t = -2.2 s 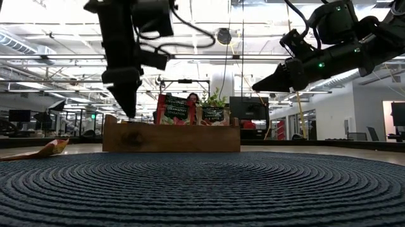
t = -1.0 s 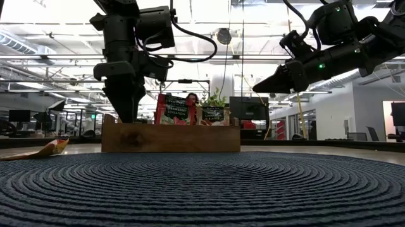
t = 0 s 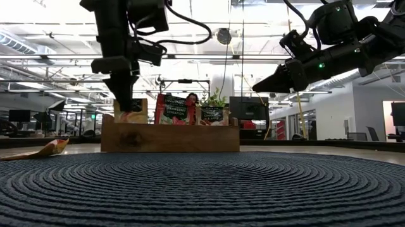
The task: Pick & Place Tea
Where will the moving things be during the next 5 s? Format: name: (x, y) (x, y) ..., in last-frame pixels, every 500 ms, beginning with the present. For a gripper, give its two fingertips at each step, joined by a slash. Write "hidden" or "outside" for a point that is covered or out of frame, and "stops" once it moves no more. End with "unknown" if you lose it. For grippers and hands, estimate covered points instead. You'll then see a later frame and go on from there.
yellow tea packet: (130, 117) (132, 120) (133, 124) (134, 127) (134, 130) (134, 132) stops
yellow tea packet: (38, 151) (38, 151) (38, 151) (38, 151) (38, 151) (38, 151) (27, 150) (7, 150) (3, 149) stops
round blue woven placemat: (202, 189) (202, 189) (202, 189) (202, 189) (202, 189) (202, 189) (202, 189) (199, 189) (193, 189) stops
robot's left gripper: (128, 113)/(128, 113) (132, 115)/(132, 115) (134, 122)/(134, 122) (134, 122)/(134, 123) (130, 102)/(131, 101) (73, 100)/(80, 93) (64, 134)/(58, 138) (46, 157)/(38, 166) (19, 123)/(10, 133) (6, 126)/outside outside

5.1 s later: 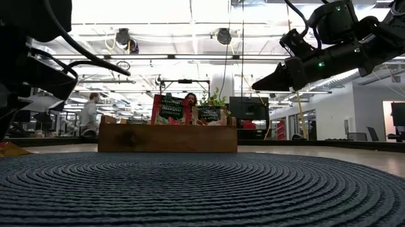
yellow tea packet: (3, 149) (4, 148) (84, 94) (102, 97) (110, 109) (117, 122) (120, 125) (122, 127) (124, 128) (130, 130) (135, 130)
round blue woven placemat: (193, 189) (193, 189) (193, 189) (193, 189) (193, 189) (193, 189) (192, 189) (192, 189) (191, 189) (179, 188) (172, 188)
robot's left gripper: outside outside (78, 89)/(78, 90) (122, 111)/(122, 112) (128, 121)/(128, 122) (125, 113)/(122, 121) (125, 113)/(125, 113) (130, 126)/(130, 126) (121, 145)/(121, 145) (129, 142)/(129, 142) (130, 134)/(130, 134)

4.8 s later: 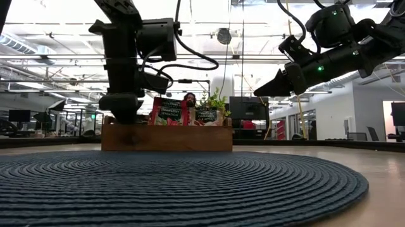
yellow tea packet: hidden hidden hidden hidden hidden hidden (61, 83) (132, 96) (133, 106) (133, 120) (132, 121)
robot's left gripper: (131, 136)/(131, 136) (141, 117)/(141, 117) (26, 103)/(21, 101) outside outside outside (78, 87)/(75, 88) (144, 98)/(141, 100) (146, 108)/(142, 111) (149, 102)/(139, 112) (118, 92)/(125, 98)
robot's right gripper: (253, 93)/(255, 93) (253, 93)/(255, 93) (253, 94)/(255, 94) (250, 86)/(251, 86) (250, 85)/(251, 85) (250, 85)/(251, 85) (250, 86)/(251, 86) (252, 92)/(253, 92) (254, 97)/(255, 97) stops

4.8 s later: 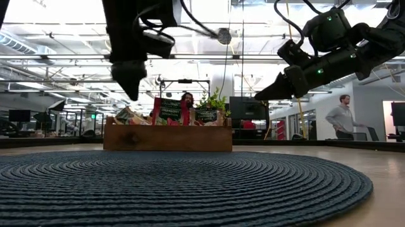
yellow tea packet: (132, 121) (132, 121) (132, 122) (135, 119) (129, 99) (119, 113) (125, 117) (133, 117) (133, 124) stops
robot's left gripper: (135, 91)/(134, 100) (124, 92)/(134, 93) (125, 114)/(136, 112) (133, 114)/(140, 112) (124, 93)/(124, 92) (108, 109)/(108, 109) (124, 111)/(124, 111) (128, 108)/(127, 109) (107, 96)/(105, 100) outside outside
robot's right gripper: (254, 97)/(255, 97) (255, 99)/(256, 99) (255, 100)/(256, 99) (255, 99)/(256, 99) (254, 99)/(256, 99) (254, 98)/(255, 98) (254, 98)/(255, 98) (254, 99)/(256, 99) (254, 99)/(256, 99) (259, 107)/(259, 106) (255, 93)/(256, 92)

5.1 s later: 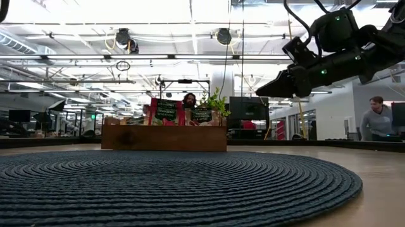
yellow tea packet: hidden hidden hidden hidden hidden hidden hidden (129, 121) (134, 125) (136, 120) (137, 118)
red strawberry tea packet: (166, 117) (166, 117) (166, 117) (166, 117) (166, 117) (166, 117) (166, 117) (166, 117) (170, 117) (174, 116) (177, 115)
cinnamon apple tea packet: (202, 124) (202, 124) (202, 124) (202, 124) (202, 124) (202, 124) (202, 124) (202, 124) (207, 123) (210, 123) (213, 123)
wooden tea box: (164, 136) (164, 136) (164, 136) (164, 136) (164, 136) (164, 136) (164, 136) (164, 136) (167, 136) (170, 136) (172, 136)
round blue woven placemat: (169, 188) (169, 188) (169, 188) (169, 188) (169, 188) (169, 188) (169, 188) (169, 188) (187, 189) (193, 189) (193, 189)
robot's left gripper: outside outside outside outside outside (123, 98)/(123, 98) (133, 116)/(133, 116) (129, 123)/(129, 123) (127, 129)/(133, 131) (137, 116)/(152, 120) (175, 47)/(184, 45)

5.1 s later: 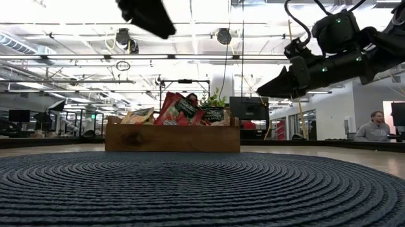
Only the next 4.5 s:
robot's left gripper: (171, 39)/(179, 36) (137, 62)/(135, 52) (109, 64)/(103, 52) (100, 74)/(94, 62) stops
robot's right gripper: (256, 91)/(257, 93) (282, 63)/(281, 67) (301, 71)/(299, 75) (312, 55)/(307, 61) stops

